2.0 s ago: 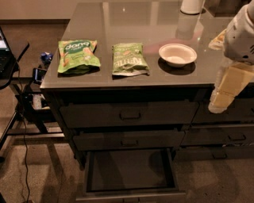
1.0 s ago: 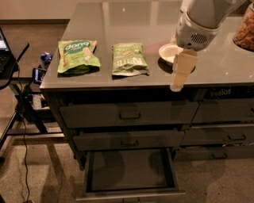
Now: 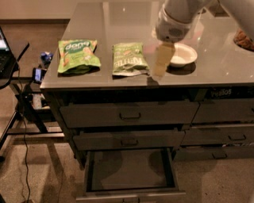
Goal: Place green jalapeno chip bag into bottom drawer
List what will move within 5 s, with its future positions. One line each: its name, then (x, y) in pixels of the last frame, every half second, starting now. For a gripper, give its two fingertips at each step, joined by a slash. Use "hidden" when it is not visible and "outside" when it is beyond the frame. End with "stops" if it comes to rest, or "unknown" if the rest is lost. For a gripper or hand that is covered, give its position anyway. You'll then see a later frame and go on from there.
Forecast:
robot gripper: (156, 79)/(153, 35) (142, 69)/(138, 30) (137, 66)/(133, 28) (133, 66)/(129, 28) (134, 69)/(129, 31) (135, 72)/(130, 35) (135, 72)/(130, 38) (131, 69)/(127, 36) (129, 69)/(126, 38) (128, 71)/(126, 44) (127, 71)/(127, 51)

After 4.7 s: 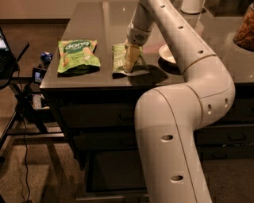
green jalapeno chip bag: (129, 60) (129, 59) (129, 59) (129, 59) (129, 58) (128, 57) (128, 57) (129, 62) (129, 68) (132, 74) (137, 81)
robot gripper: (127, 71)/(127, 46) (127, 70)/(127, 54) (126, 69)/(126, 59) (126, 68)/(126, 61) (126, 67)/(126, 61) (127, 63)/(127, 57) (127, 61)/(127, 56) (128, 66)/(128, 61) (128, 73)/(128, 67) (132, 79)/(132, 73) (136, 86)/(136, 79)

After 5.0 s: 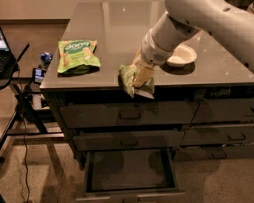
green jalapeno chip bag: (137, 81) (139, 87) (140, 92) (138, 111) (133, 134) (131, 140) (126, 153) (121, 166) (117, 172) (116, 180) (116, 187)
robot gripper: (136, 86)/(136, 79) (138, 92)/(138, 84) (140, 97)/(139, 90) (137, 116)/(136, 108) (130, 140)/(130, 133) (128, 145)/(128, 138) (123, 157)/(123, 151) (118, 170)/(118, 164) (115, 175)/(115, 169) (113, 184)/(113, 178) (113, 190)/(113, 184)

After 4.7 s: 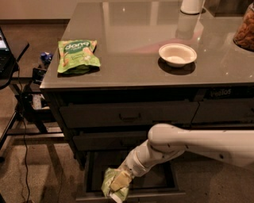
green jalapeno chip bag: (116, 184) (116, 188) (115, 189) (115, 189) (115, 189) (116, 187) (117, 185) (121, 182) (122, 180) (123, 178) (124, 177)
robot gripper: (113, 188)/(113, 182) (113, 191)/(113, 186) (112, 192)/(113, 186) (112, 191)/(112, 186) (112, 190)/(112, 186) (113, 187)/(113, 183) (114, 184)/(115, 180) (118, 181)/(119, 177) (119, 179)/(120, 175) (120, 177)/(120, 174) (121, 175)/(121, 172)

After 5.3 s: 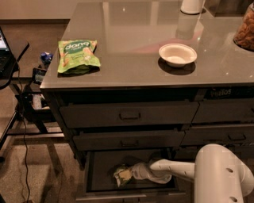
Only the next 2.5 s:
robot gripper: (120, 175)/(121, 172) (120, 174)/(121, 171) (120, 174)/(121, 171) (120, 174)/(120, 171) (118, 176)/(119, 168) (116, 178)/(119, 165)

